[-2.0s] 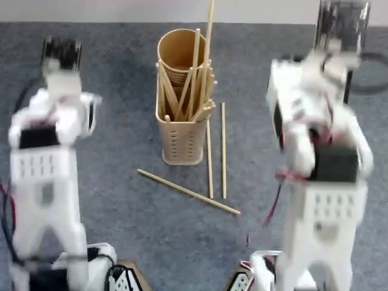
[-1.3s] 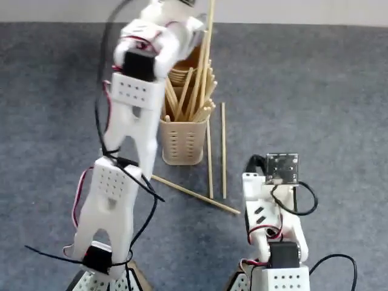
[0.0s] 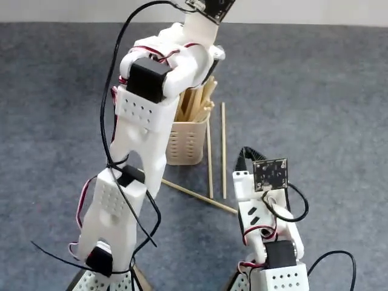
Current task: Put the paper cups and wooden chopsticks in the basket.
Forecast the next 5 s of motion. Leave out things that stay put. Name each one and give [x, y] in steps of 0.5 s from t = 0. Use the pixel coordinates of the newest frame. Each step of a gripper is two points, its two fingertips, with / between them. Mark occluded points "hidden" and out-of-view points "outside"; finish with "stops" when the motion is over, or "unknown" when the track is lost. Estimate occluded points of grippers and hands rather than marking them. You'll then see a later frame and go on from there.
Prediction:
wooden chopstick: [199, 85] [197, 93] [193, 96] stops
left gripper: [194, 70]/[201, 73] [193, 74]/[200, 77] [193, 61]/[201, 64] [193, 27]/[203, 29] [173, 7]/[183, 7] [52, 42]/[62, 41] [60, 118]/[70, 117] [69, 173]/[79, 172] [74, 188]/[84, 187] stops
right gripper: [243, 149]/[247, 147] [243, 149]/[247, 147] [243, 146]/[247, 144] [243, 146]/[247, 144] [243, 146]/[247, 144] [242, 161]/[247, 158] [225, 168]/[234, 165] [213, 174]/[226, 171] [212, 178]/[227, 175] [212, 182]/[228, 180] [212, 185]/[228, 182]

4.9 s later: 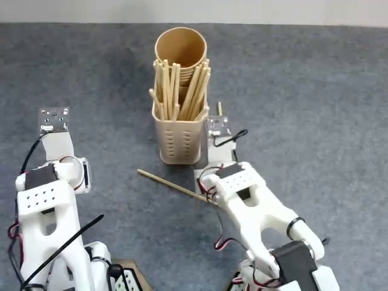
wooden chopstick: hidden [213, 151] [222, 148] [222, 148] [222, 148] [222, 148] [222, 147] [222, 146] [227, 144] [235, 140] [235, 140]
wooden chopstick: [224, 150] [229, 147] [234, 142] hidden [234, 142] [234, 142] [234, 142] [234, 141] [237, 137] [241, 132] [240, 133]
right gripper: [209, 185]/[226, 183] [219, 185]/[234, 181] [241, 172]/[254, 169] [231, 176]/[245, 170] [233, 179]/[248, 173] [234, 183]/[249, 175] [230, 184]/[245, 178] [228, 189]/[244, 182] [237, 178]/[253, 171] [247, 166]/[261, 159] [247, 163]/[260, 154]

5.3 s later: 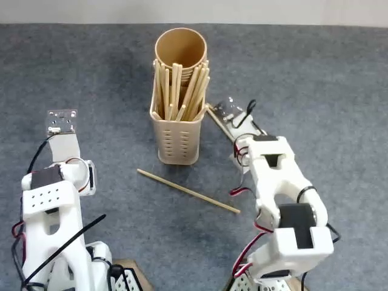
wooden chopstick: [189, 192] [189, 192] [189, 192] [189, 192] [189, 192] [189, 192] [189, 192] [189, 192] [189, 192] [156, 205] [83, 109]
wooden chopstick: [235, 140] [230, 133] [241, 33] [183, 32] [195, 70] [198, 100] stops
wooden chopstick: [239, 135] [234, 130] [244, 33] [186, 32] [198, 70] [201, 100] stops
left gripper: [77, 190]/[87, 189] [77, 190]/[87, 189] [77, 190]/[87, 189] [77, 190]/[87, 189] [78, 190]/[87, 189] [88, 179]/[98, 179] [121, 173]/[136, 173] [130, 174]/[143, 169] [137, 180]/[150, 172] [133, 171]/[139, 167] [46, 87]/[52, 82]
right gripper: [250, 162]/[259, 154] [249, 155]/[255, 151] [235, 58]/[246, 58] [179, 41]/[189, 41] [182, 69]/[201, 62] [235, 93]/[255, 90] [241, 169]/[246, 165] [261, 176]/[266, 173] stops

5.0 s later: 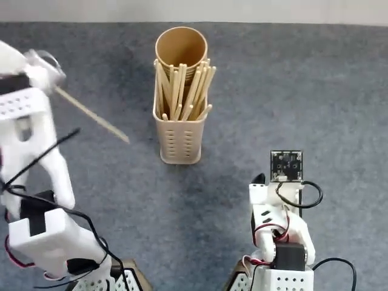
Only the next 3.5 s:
wooden chopstick: [83, 109] [96, 5] [179, 26] [180, 61] [179, 80] [179, 99] stops
left gripper: [46, 87]/[52, 82] [51, 5]/[59, 3] [173, 5]/[180, 4] [171, 13]/[178, 13] [138, 15]/[145, 15] [105, 17]/[112, 17] [103, 141]/[111, 138] [126, 160]/[132, 160]
right gripper: [258, 176]/[263, 173] [258, 177]/[263, 174] [257, 179]/[262, 177] [256, 180]/[261, 177] [254, 180]/[259, 177] [251, 180]/[256, 178] [242, 185]/[247, 182] [242, 185]/[247, 182]

